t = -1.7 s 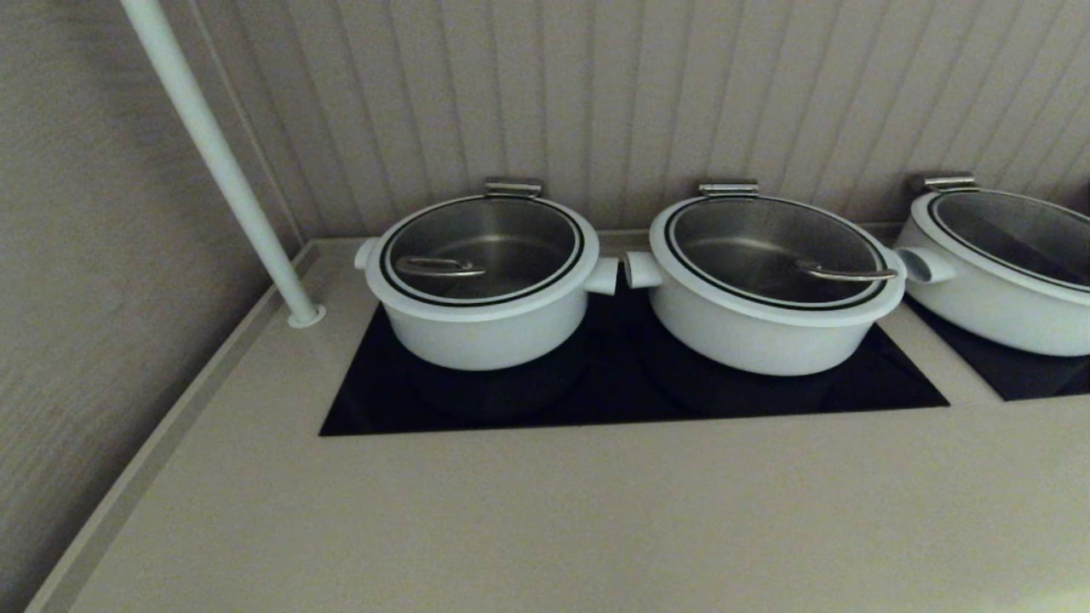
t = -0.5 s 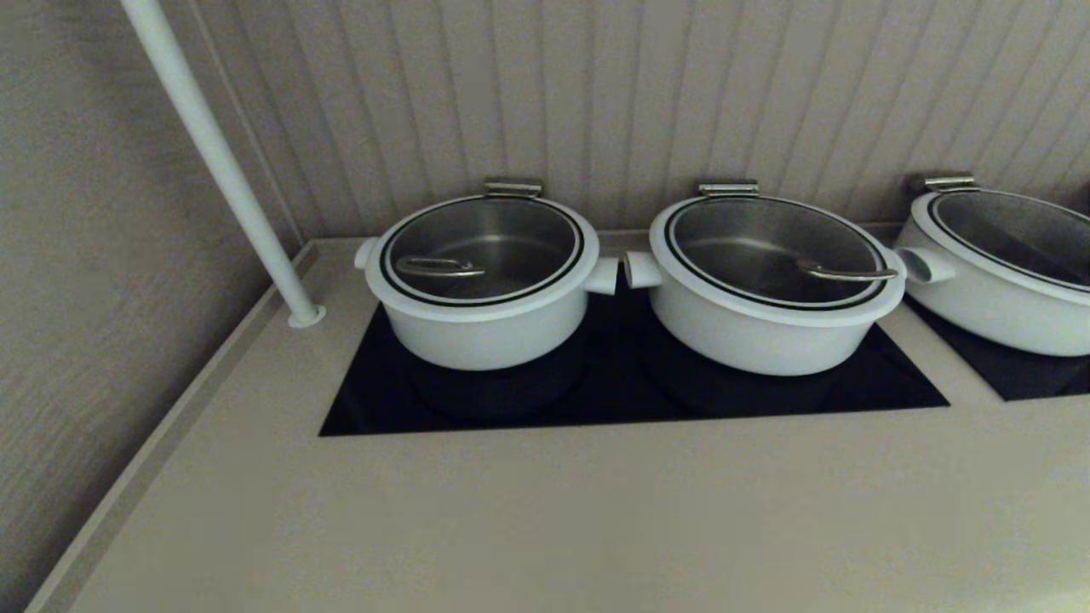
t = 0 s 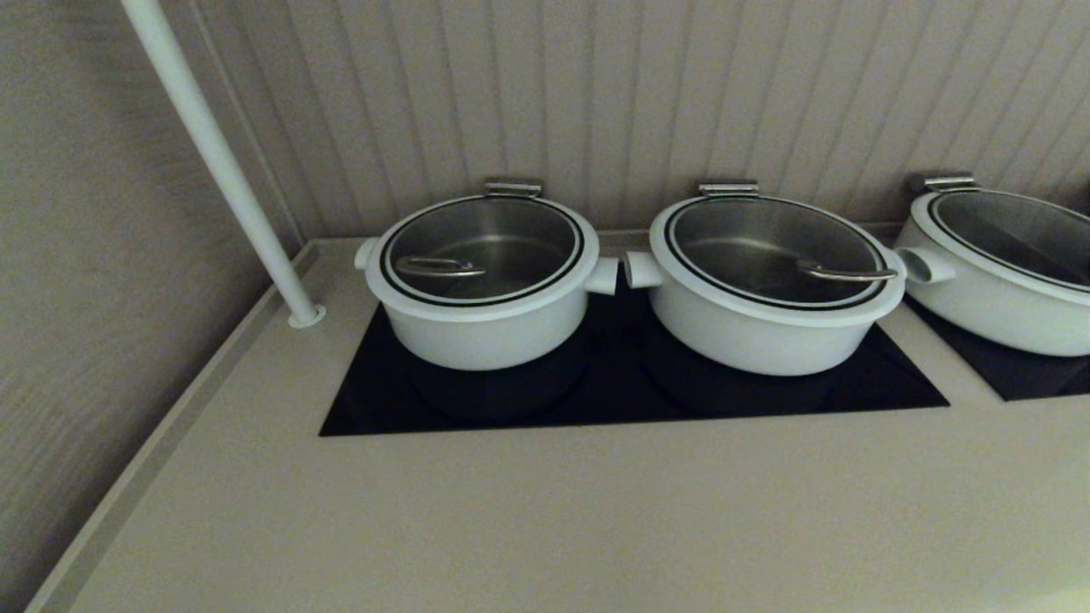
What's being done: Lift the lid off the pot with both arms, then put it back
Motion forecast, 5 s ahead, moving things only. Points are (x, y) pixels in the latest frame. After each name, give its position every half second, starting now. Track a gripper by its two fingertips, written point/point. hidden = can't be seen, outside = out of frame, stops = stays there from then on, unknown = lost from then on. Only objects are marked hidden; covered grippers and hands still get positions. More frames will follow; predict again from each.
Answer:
robot's left gripper: outside outside outside outside (11, 434)/(15, 437) (181, 409)/(183, 413) (293, 380)/(295, 382) (370, 380)/(372, 382) (380, 398)/(382, 400) (393, 397)/(395, 399) (408, 396)/(410, 398)

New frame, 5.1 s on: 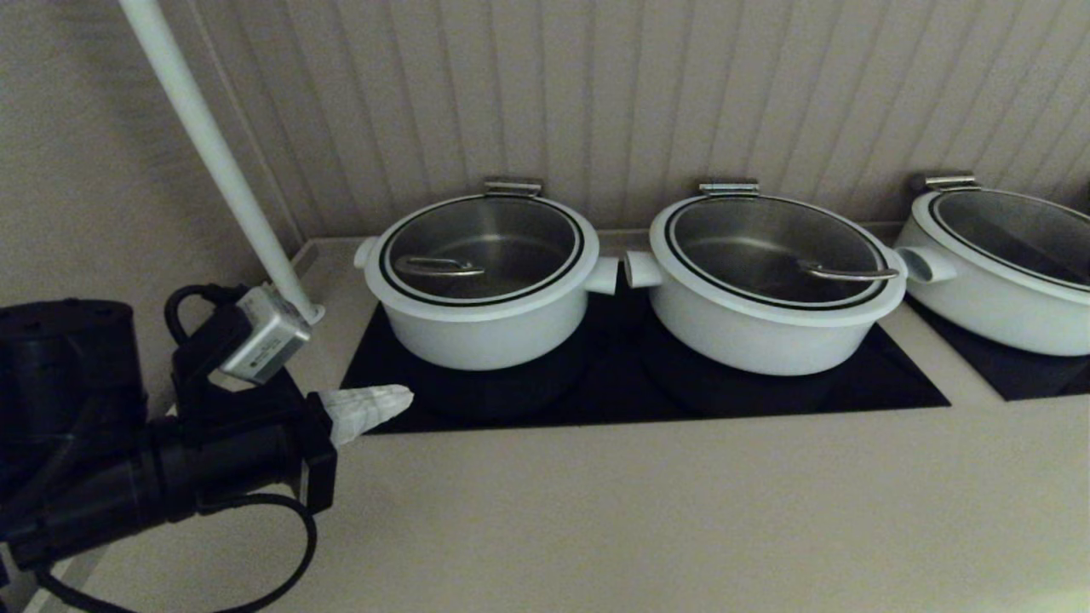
robot's left gripper: (410, 392)/(412, 394) (435, 340)/(437, 342) (451, 316)/(453, 317) (454, 309)/(456, 311) (455, 303)/(457, 304) (451, 283)/(453, 285) (445, 272)/(447, 273) (445, 249)/(447, 250) (445, 238)/(447, 239) stops

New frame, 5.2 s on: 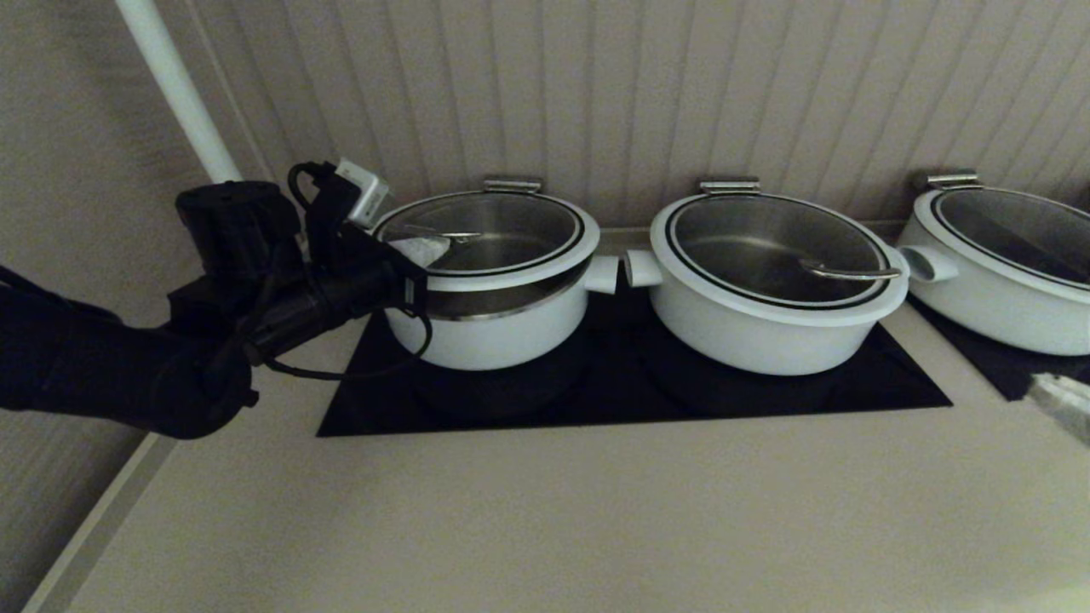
robot's left gripper: (442, 238)/(444, 239) (441, 223)/(444, 223) (444, 216)/(446, 217) (445, 218)/(447, 219) (445, 220)/(447, 221) (446, 220)/(448, 221) (445, 220)/(447, 221) (444, 219)/(447, 220) stops
robot's right gripper: (1011, 384)/(1014, 382) (834, 365)/(836, 361) (726, 345)/(728, 342) (647, 334)/(649, 331) (592, 308)/(593, 306) (551, 317)/(553, 314) (532, 302)/(534, 300) (538, 298)/(540, 296) (540, 273)/(542, 271) (531, 259)/(533, 257) (520, 250)/(522, 248)

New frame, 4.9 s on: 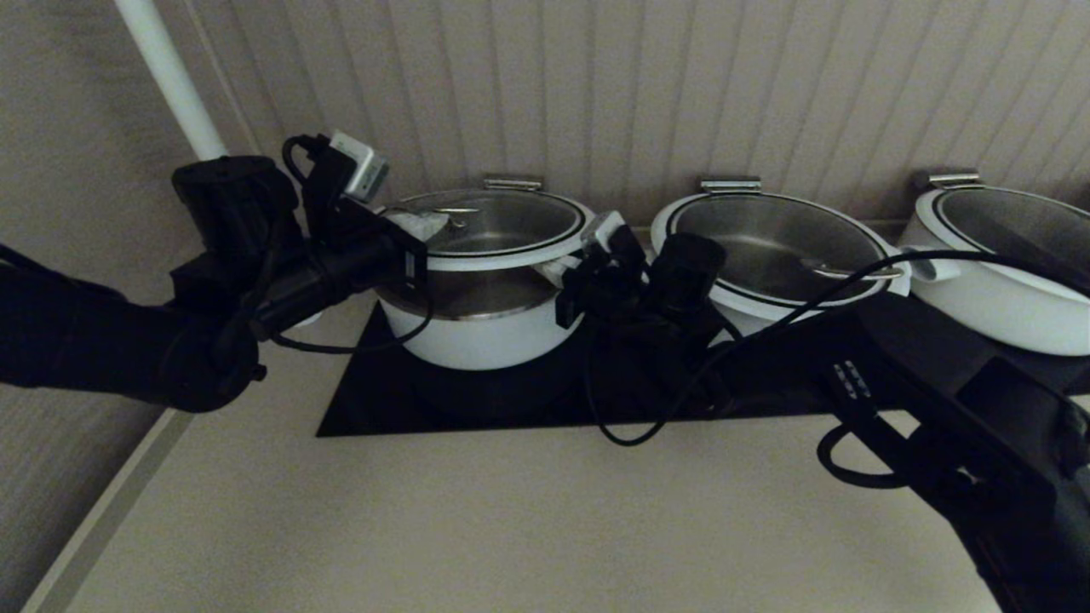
robot's left gripper: (442, 212)/(444, 213) (439, 222)/(442, 223) (409, 224)/(411, 225) (383, 226)/(386, 227) (361, 257)/(364, 258) (354, 297)/(356, 298) (361, 274)/(363, 275) (384, 267)/(386, 268) (397, 279)/(400, 280) (410, 257)/(412, 258) (417, 239)/(419, 240)
robot's right gripper: (522, 253)/(524, 251) (517, 240)/(519, 238) (518, 238)/(520, 236) (520, 236)/(522, 235) (528, 232)/(530, 230) (532, 231)/(534, 229) (532, 230)/(534, 228) (532, 230)/(534, 228) (531, 223)/(533, 221) stops

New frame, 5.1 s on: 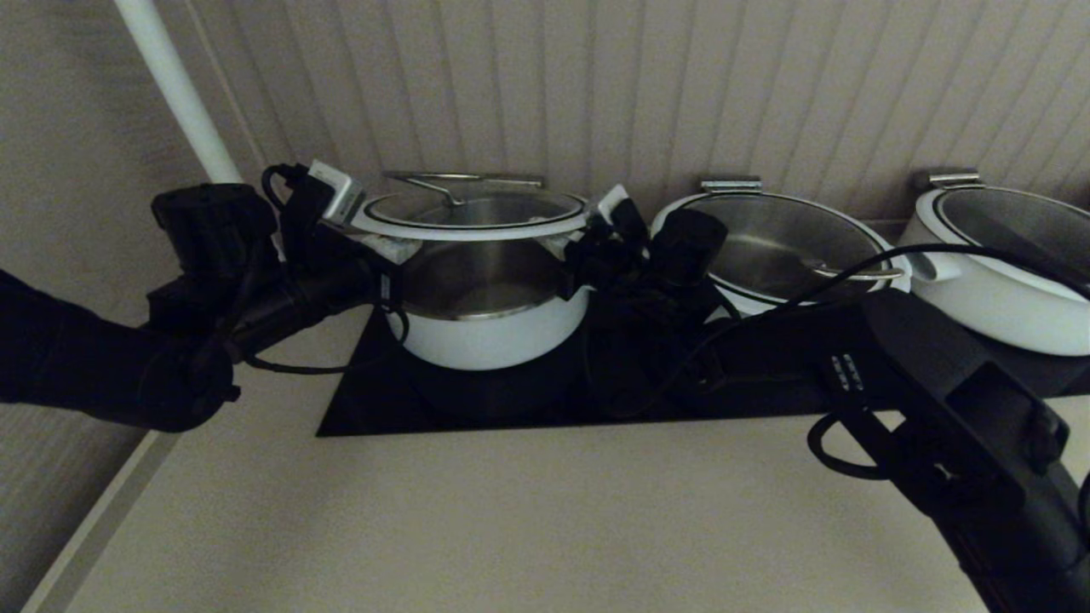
robot's right gripper: (524, 222)/(526, 220) (521, 229)/(523, 227) (534, 273)/(536, 271) (571, 272)/(573, 270) (624, 281)/(626, 279) (721, 308)/(724, 306) (804, 352)/(807, 350) (888, 454)/(892, 452) (936, 539)/(939, 536) outside outside

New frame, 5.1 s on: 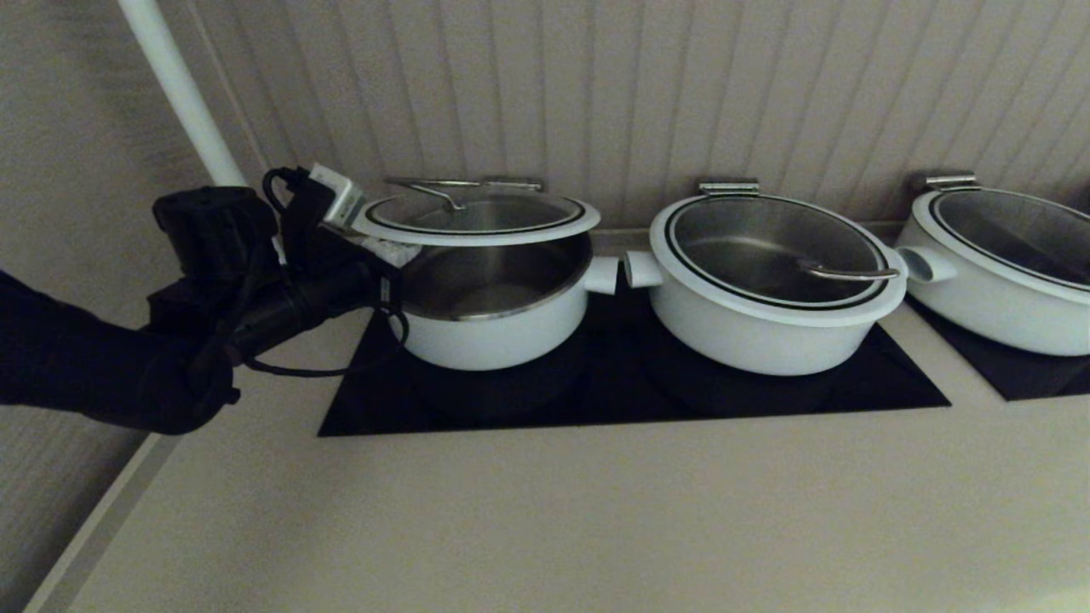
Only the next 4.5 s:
glass pot lid with white rim: (475, 215) (475, 215) (475, 216) (475, 216) (474, 214) (474, 212) (472, 198) (472, 182) (473, 166) (473, 150)
robot's left gripper: (417, 241)/(419, 242) (416, 240)/(419, 241) (416, 245)/(419, 246) (414, 244)/(416, 245) (412, 241)/(414, 242) (409, 236)/(411, 237) (404, 208)/(406, 209) (402, 184)/(404, 185) (399, 158)/(401, 159) (392, 110)/(395, 111)

